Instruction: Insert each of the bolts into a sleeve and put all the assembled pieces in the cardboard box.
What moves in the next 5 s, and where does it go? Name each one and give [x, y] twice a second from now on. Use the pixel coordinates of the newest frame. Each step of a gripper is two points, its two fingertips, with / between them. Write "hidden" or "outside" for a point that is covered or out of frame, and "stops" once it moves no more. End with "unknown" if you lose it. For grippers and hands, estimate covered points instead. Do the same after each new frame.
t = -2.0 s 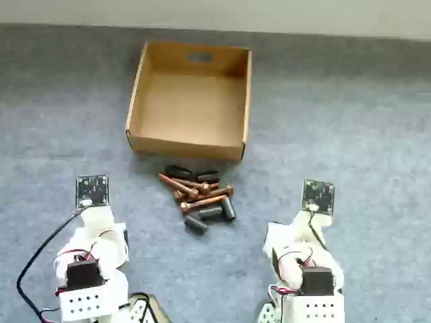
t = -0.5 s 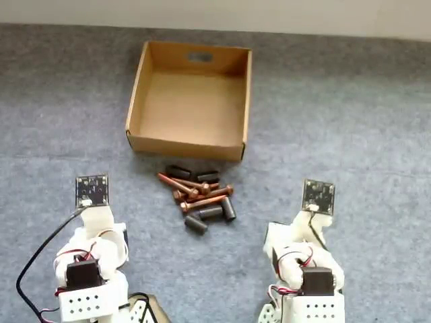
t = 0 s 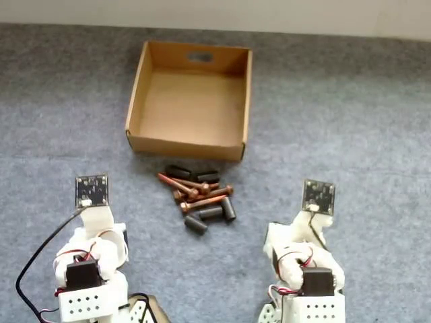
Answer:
right gripper: [291, 230]/[286, 229] [291, 230]/[286, 229] [284, 230]/[279, 229] [272, 224]/[267, 227] [257, 214]/[251, 218] [242, 205]/[234, 209] [228, 195]/[218, 201] [232, 200]/[219, 206] [235, 205]/[219, 212] stops

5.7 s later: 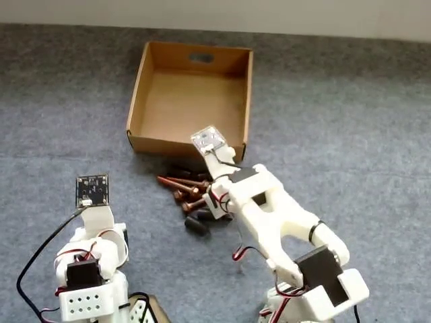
black sleeve: [226, 210] [228, 213] [230, 215] [238, 224] [251, 237] [255, 240] hidden hidden hidden hidden hidden
left gripper: [109, 232]/[114, 232] [109, 232]/[114, 232] [109, 232]/[114, 232] [109, 232]/[114, 232] [109, 232]/[114, 232] [109, 232]/[114, 232] [109, 232]/[114, 232] [109, 232]/[114, 232] [109, 232]/[114, 232] [109, 232]/[114, 232] [111, 223]/[117, 223]
right gripper: [233, 206]/[215, 213] [234, 208]/[218, 214] [236, 211]/[222, 216] [243, 219]/[231, 224] [256, 232]/[244, 237] [261, 237]/[249, 242] [263, 241]/[251, 246] [265, 236]/[253, 241] [266, 231]/[254, 237] [266, 227]/[254, 232] [265, 223]/[253, 228]

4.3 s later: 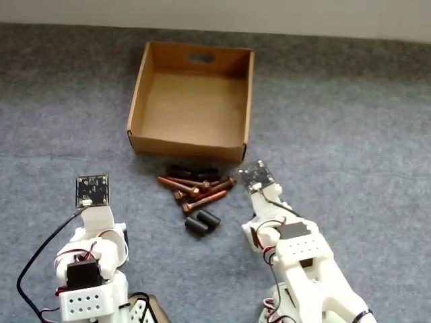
copper bolt: [195, 190] [195, 190] [195, 190] [195, 190] [195, 190] [195, 190] [195, 190] [195, 189] [195, 189] [195, 189] [176, 192]
left gripper: [109, 232]/[114, 232] [109, 232]/[114, 232] [114, 209]/[120, 210] [118, 186]/[125, 187] [128, 174]/[136, 178] [146, 180]/[156, 189] [164, 187]/[175, 200] [174, 186]/[185, 201] [176, 184]/[186, 199] [177, 187]/[185, 199] [157, 191]/[163, 200]
right gripper: [266, 229]/[254, 234] [265, 224]/[253, 229] [265, 221]/[253, 226] [265, 218]/[253, 223] stops

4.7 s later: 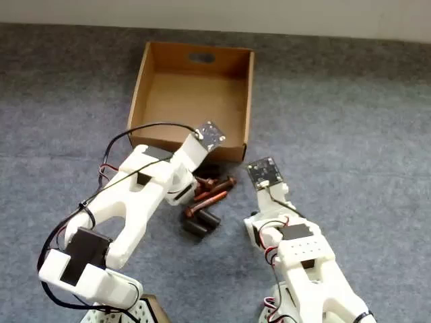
copper bolt: [195, 189] [163, 194] [131, 199] [115, 198] [110, 193] [104, 188] [104, 188] [104, 188] [104, 188] [101, 196] [92, 208]
copper bolt: [181, 183] [169, 186] [157, 188] [153, 190] [154, 192] stops
copper bolt: [194, 179] [187, 182] [180, 186] stops
left gripper: [178, 188]/[185, 199] [143, 192]/[149, 202] [108, 196]/[114, 205] [90, 192]/[97, 199] [84, 183]/[92, 188] [78, 174]/[87, 177] [82, 188]/[97, 178] [87, 201]/[108, 178] [89, 203]/[113, 176] [88, 202]/[106, 187] [83, 198]/[95, 198]

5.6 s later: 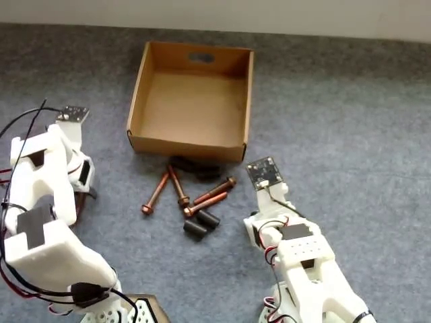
black sleeve: hidden hidden hidden hidden [211, 175] [212, 177] [214, 176] [214, 166] [214, 164] [216, 163] [218, 162]
copper bolt: [79, 205] [85, 205] hidden hidden [161, 138] [171, 140] [164, 145] [175, 140] [191, 132] [204, 127] [206, 133]
left gripper: [75, 192]/[96, 197] [81, 193]/[92, 196] [59, 166]/[69, 167] [110, 145]/[122, 146] [153, 129]/[167, 131] [162, 133]/[178, 134] [150, 135]/[167, 133] [158, 130]/[178, 127] [174, 120]/[194, 118] [188, 114]/[208, 112] [193, 121]/[212, 121]
right gripper: [265, 217]/[253, 221] [265, 217]/[253, 221] [265, 217]/[253, 221] [237, 189]/[224, 197] [215, 167]/[200, 176] [216, 170]/[201, 177] [220, 167]/[203, 175] [221, 155]/[203, 164] [222, 153]/[204, 162] [223, 152]/[206, 162] [226, 152]/[208, 161]

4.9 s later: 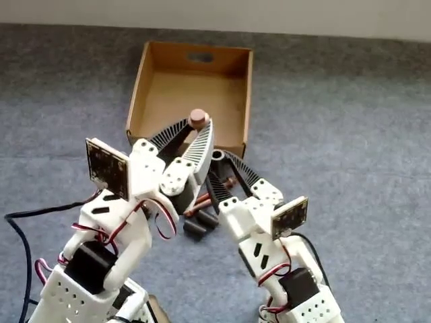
copper bolt: [204, 132] [213, 137] [213, 135] [212, 134] [212, 139] [214, 140] [226, 140] [224, 143] [223, 146] [223, 151] [221, 158]
left gripper: [191, 120]/[209, 120] [202, 126]/[221, 127] [201, 123]/[220, 124] [200, 121]/[219, 121] [201, 127]/[219, 128] [204, 129]/[222, 130] [217, 129]/[234, 132] [215, 131]/[235, 135] [213, 133]/[236, 138] [213, 134]/[237, 140] [213, 134]/[238, 143]
right gripper: [226, 151]/[208, 161] [226, 152]/[209, 161] [227, 151]/[209, 161] [227, 151]/[209, 161] [225, 152]/[208, 161] [226, 152]/[210, 161] [235, 152]/[218, 162] stops

